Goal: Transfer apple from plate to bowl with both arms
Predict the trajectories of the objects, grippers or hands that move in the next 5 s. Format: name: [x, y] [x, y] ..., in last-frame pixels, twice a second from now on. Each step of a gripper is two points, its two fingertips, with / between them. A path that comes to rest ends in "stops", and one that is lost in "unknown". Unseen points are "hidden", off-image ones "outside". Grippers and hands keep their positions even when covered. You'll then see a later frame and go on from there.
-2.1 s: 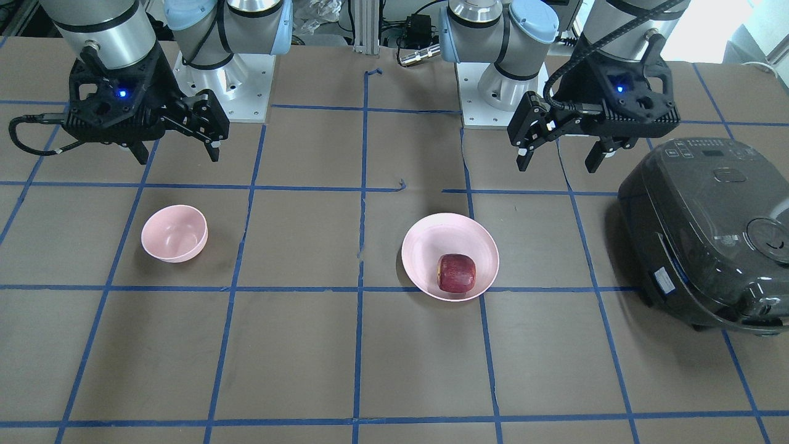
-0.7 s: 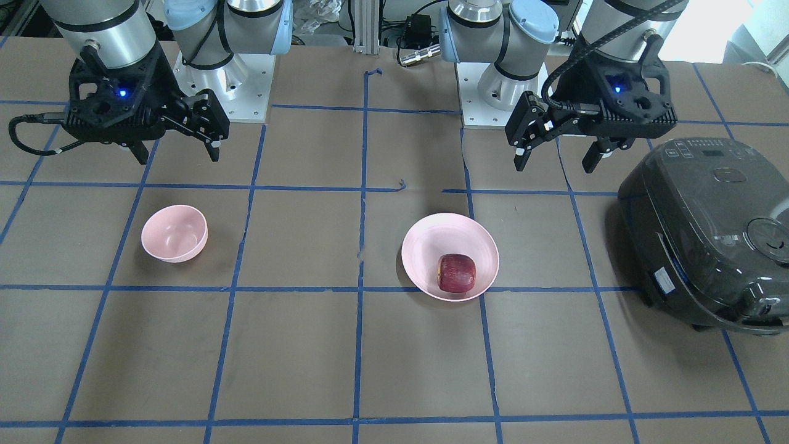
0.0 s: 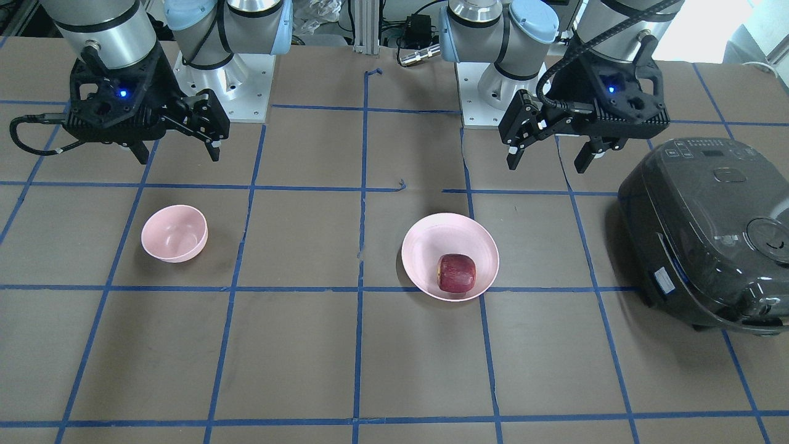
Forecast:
small pink bowl: [174, 233] [174, 233] [174, 233] [174, 233] [174, 233] [174, 233] [174, 233] [190, 235] [220, 238] [247, 239] [271, 235]
robot's left gripper: [576, 168]/[514, 166] [575, 167]/[513, 165] [578, 171]/[517, 169] [562, 196]/[504, 194] [515, 251]/[466, 249] [488, 260]/[443, 258] [483, 269]/[439, 267] [482, 270]/[438, 268] [479, 273]/[438, 271] [475, 274]/[441, 273] [487, 267]/[451, 265]
robot's right gripper: [214, 157]/[150, 159] [213, 158]/[148, 160] [211, 158]/[146, 160] [173, 183]/[108, 182] [124, 226]/[64, 236] [158, 245]/[108, 258] [175, 241]/[131, 254] [170, 244]/[153, 249] [167, 247]/[164, 247] [237, 244]/[234, 245] [274, 235]/[272, 236]

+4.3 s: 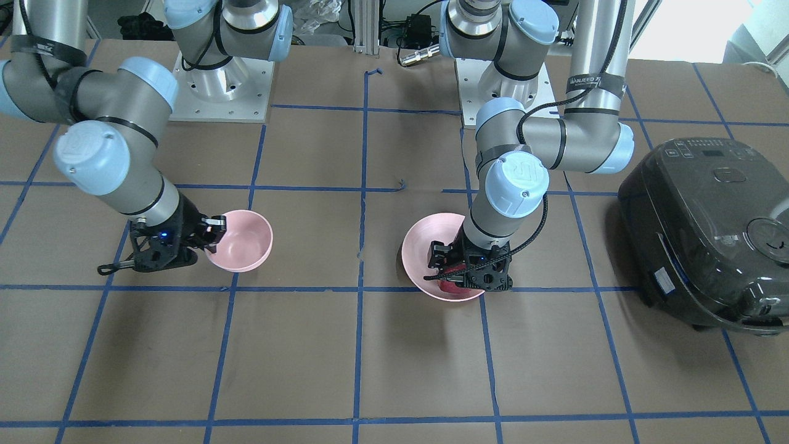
red apple: [457, 273] [457, 269] [457, 266] [441, 259] [397, 246] [335, 228] [308, 224] [298, 226] stops
small pink bowl: [239, 241] [263, 237] [286, 233] [298, 231] stops
robot's left gripper: [475, 275]/[441, 273] [482, 270]/[447, 268] [487, 264]/[450, 262] [468, 260]/[431, 259] [413, 242]/[376, 241] [347, 221]/[310, 222] [321, 223]/[284, 225] [313, 224]/[277, 225] [313, 225]/[278, 226] [316, 224]/[275, 225] [317, 219]/[270, 218]
robot's right gripper: [211, 247]/[209, 248] [269, 237]/[267, 237] [275, 237]/[273, 237] [278, 236]/[251, 243] [223, 222]/[172, 229] [157, 200]/[99, 203] [146, 190]/[86, 192] [143, 186]/[82, 187] [147, 186]/[87, 188] [144, 187]/[83, 188] [136, 186]/[74, 185]

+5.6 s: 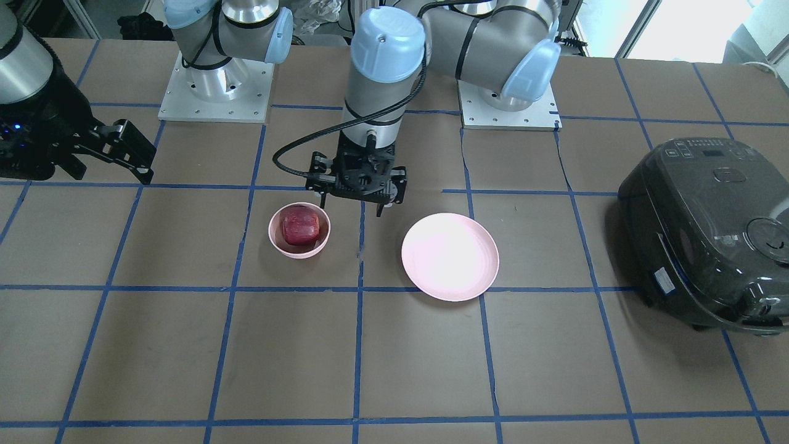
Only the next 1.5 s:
robot's left gripper: [376, 213]/[325, 206] [506, 184]/[449, 179] [567, 170]/[507, 167] [575, 169]/[514, 167]
robot's right gripper: [149, 179]/[87, 174] [206, 166]/[143, 159] [217, 161]/[155, 155] [217, 162]/[155, 156]

